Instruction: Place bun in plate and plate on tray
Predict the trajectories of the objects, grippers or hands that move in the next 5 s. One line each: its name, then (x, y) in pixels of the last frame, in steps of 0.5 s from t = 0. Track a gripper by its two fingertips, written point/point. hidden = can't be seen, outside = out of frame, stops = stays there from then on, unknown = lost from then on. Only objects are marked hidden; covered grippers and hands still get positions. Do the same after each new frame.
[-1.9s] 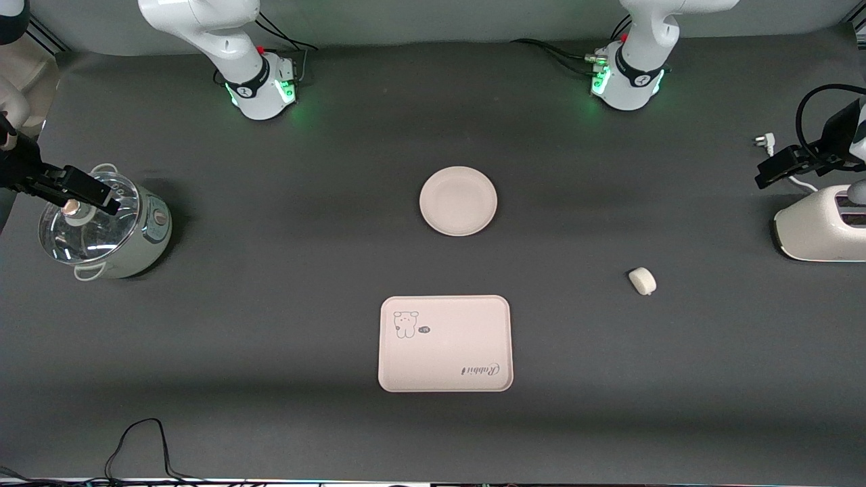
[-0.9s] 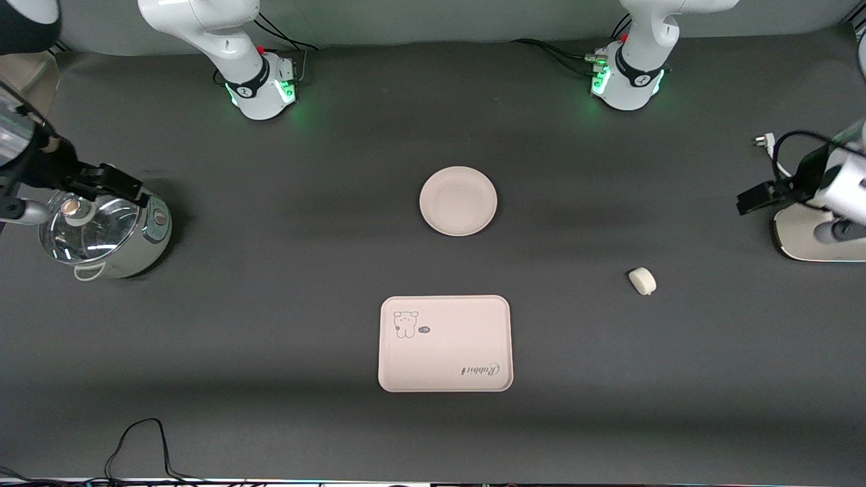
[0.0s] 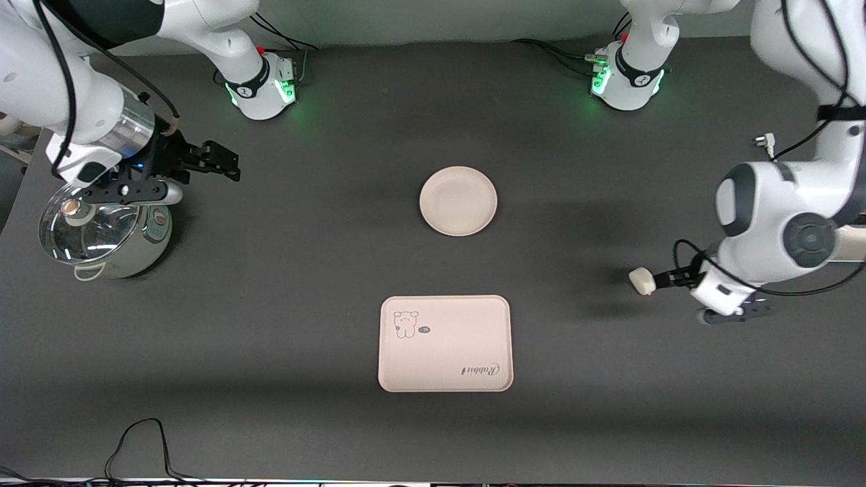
white bun: (643, 281) (643, 281) (643, 281) (643, 281) (670, 262) (716, 230) (746, 203) (691, 202) hidden hidden hidden
robot's left gripper: (660, 283)/(701, 276) (633, 283)/(669, 275) (633, 282)/(666, 271) (628, 282)/(655, 272) (637, 280)/(643, 278) (672, 269)/(675, 268) (755, 193)/(760, 192) (677, 196)/(681, 195) (531, 203)/(535, 201) (491, 216)/(493, 215) (472, 225)/(474, 223)
robot's right gripper: (190, 179)/(237, 177) (205, 174)/(252, 169) (212, 171)/(258, 166) (209, 165)/(254, 159) (199, 163)/(244, 158) (198, 164)/(243, 159) (196, 168)/(241, 167) (239, 178)/(283, 174) (285, 186)/(327, 182) (329, 190)/(370, 186) (356, 199)/(395, 195)

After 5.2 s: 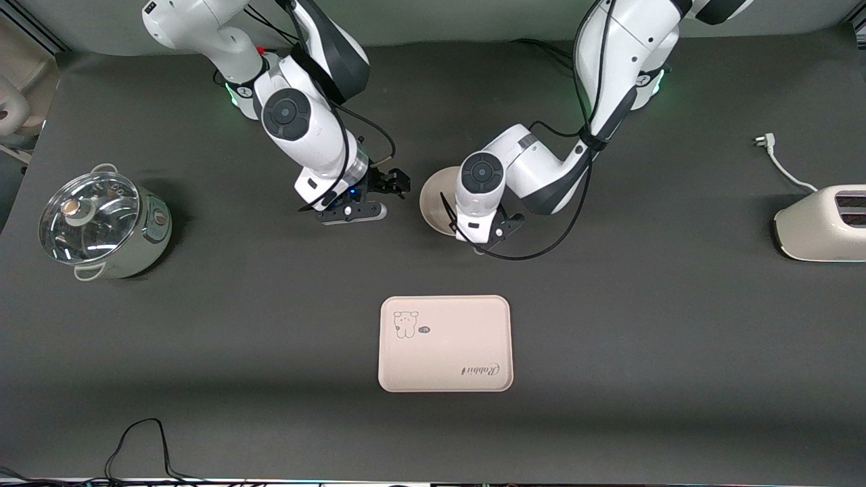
robot's left gripper: (471, 222)/(473, 220) (457, 223)/(478, 206) (454, 225)/(481, 203) (448, 219)/(474, 196) (449, 218)/(475, 196) (513, 242)/(545, 219) (603, 263)/(641, 241) (689, 252)/(734, 236) (729, 236)/(777, 220) (748, 236)/(798, 219) (737, 233)/(789, 219)
robot's right gripper: (363, 200)/(402, 195) (364, 201)/(403, 197) (363, 201)/(402, 198) (363, 202)/(402, 198) (364, 203)/(403, 199) (383, 203)/(419, 199) (409, 206)/(442, 203) (411, 207)/(441, 204) (415, 206)/(433, 205) (418, 205)/(432, 204) (425, 204)/(428, 204)

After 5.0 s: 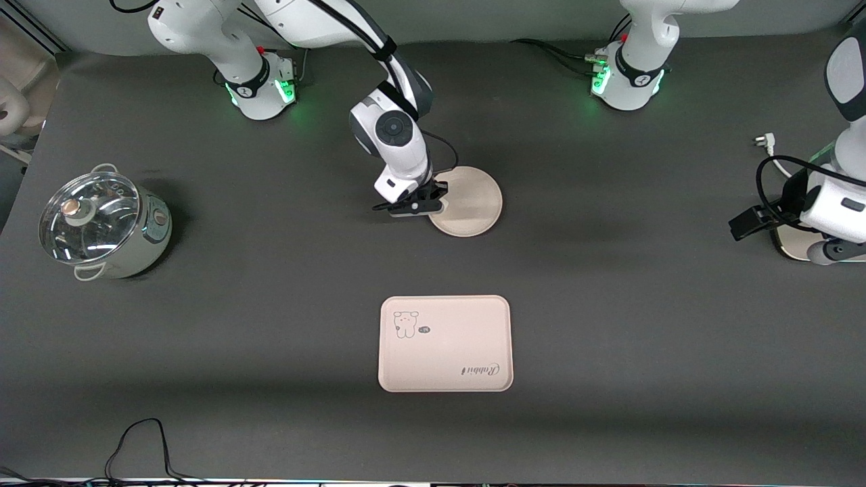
white bun: hidden hidden (470, 191) (474, 202) (476, 228) (477, 268) (479, 306) (472, 329) (472, 337) (468, 342) (472, 344)
round cream plate: (464, 202) (465, 204) (466, 206) (463, 212) (456, 235) (455, 275) (456, 311) (449, 333) (450, 340) stops
robot's right gripper: (425, 204)/(428, 204) (424, 207)/(426, 207) (427, 209)/(429, 209) (422, 208)/(424, 208) (419, 221)/(420, 221) (410, 266)/(412, 266) (413, 307)/(415, 308) (406, 319)/(408, 320) (409, 327)/(411, 327) (406, 329)/(412, 331) (396, 328)/(426, 335)

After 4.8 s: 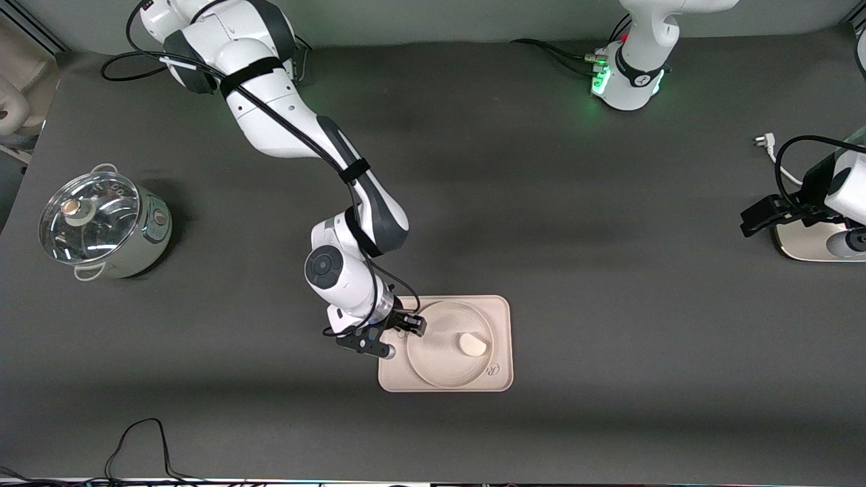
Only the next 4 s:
robot's right gripper: (400, 328)/(420, 333) (393, 319)/(428, 325) (346, 287)/(386, 293) (257, 272)/(301, 284) (133, 247)/(178, 262) (80, 221)/(120, 235) (96, 222)/(137, 232) (113, 207)/(158, 215) (115, 207)/(160, 215)

